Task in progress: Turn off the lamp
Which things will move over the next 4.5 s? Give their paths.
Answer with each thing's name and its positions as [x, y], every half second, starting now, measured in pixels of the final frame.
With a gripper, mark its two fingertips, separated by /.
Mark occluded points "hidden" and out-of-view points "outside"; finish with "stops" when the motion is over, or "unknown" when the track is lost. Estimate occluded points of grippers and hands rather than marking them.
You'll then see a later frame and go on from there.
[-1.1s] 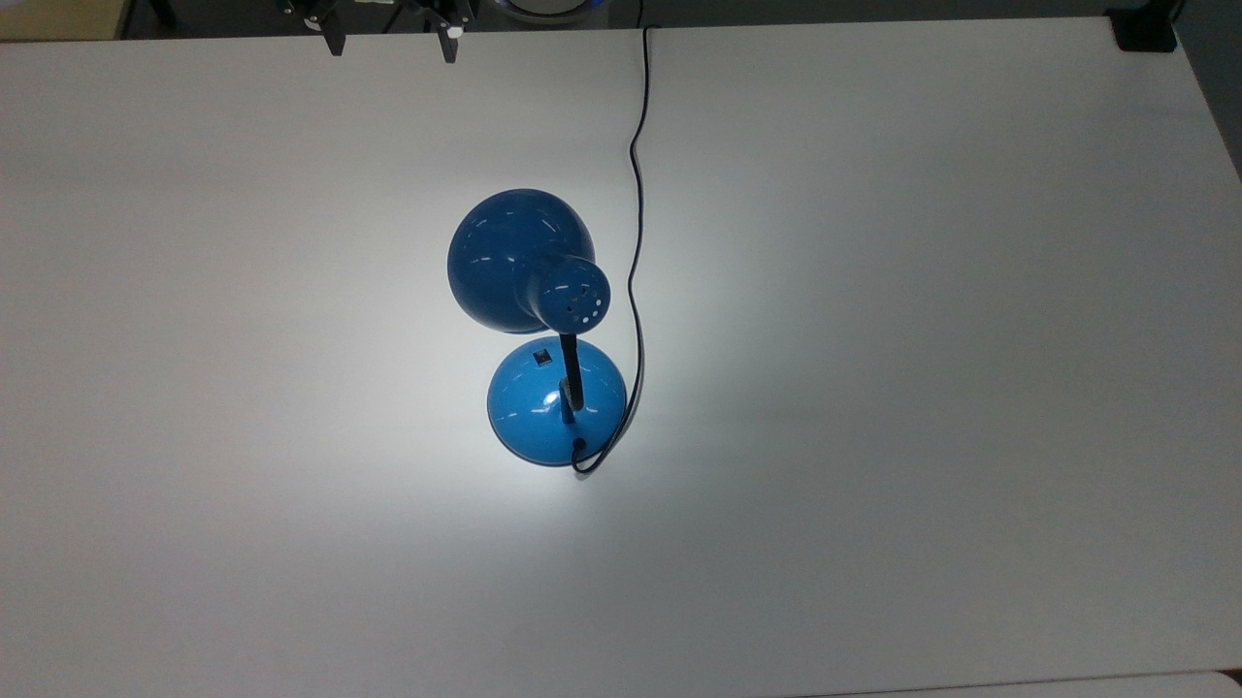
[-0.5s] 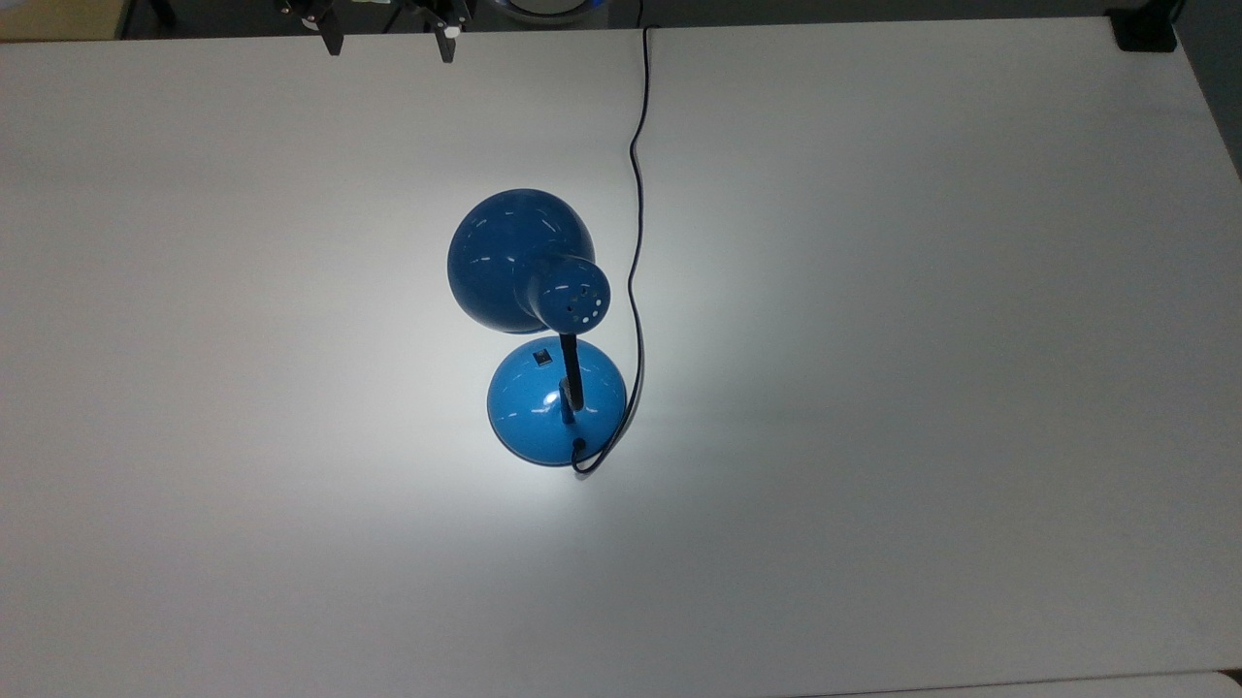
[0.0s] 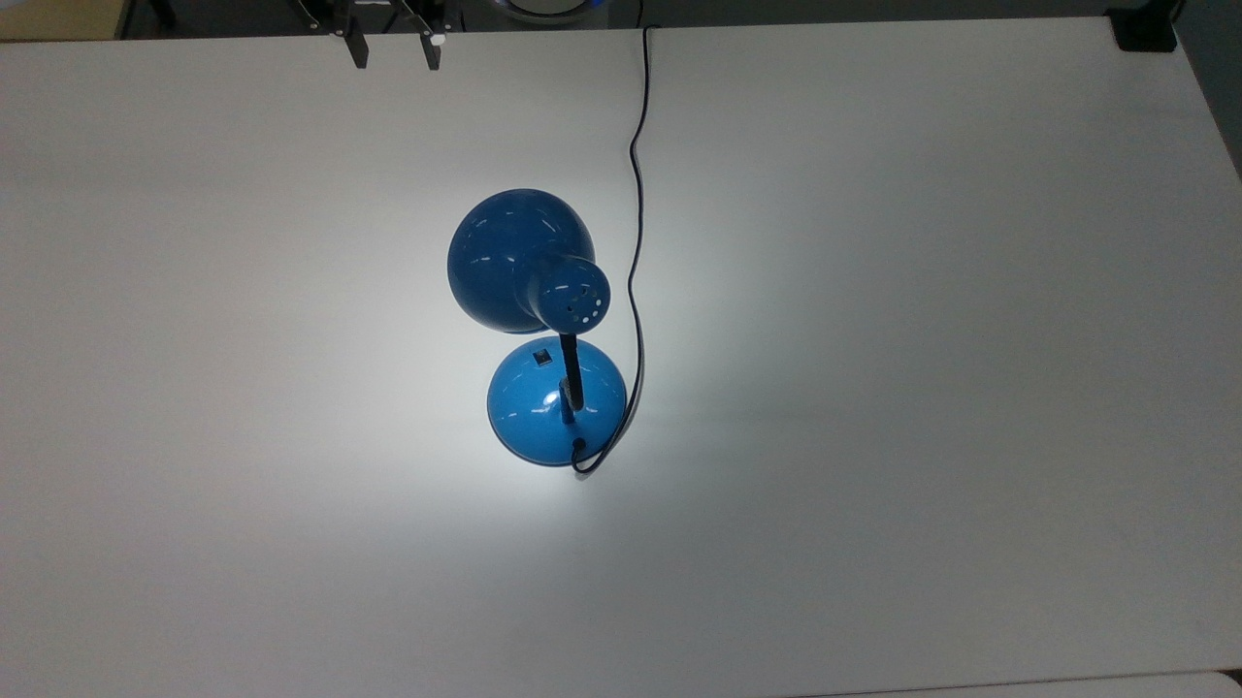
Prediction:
black robot gripper: [361, 66]/[433, 68] [430, 110]/[447, 108] [476, 198]/[484, 196] [510, 285]/[518, 283] [530, 344]/[538, 342] [540, 359]/[547, 357] [540, 361]/[547, 359] [531, 331]/[538, 329] [475, 202]/[486, 201] [417, 81]/[433, 81]

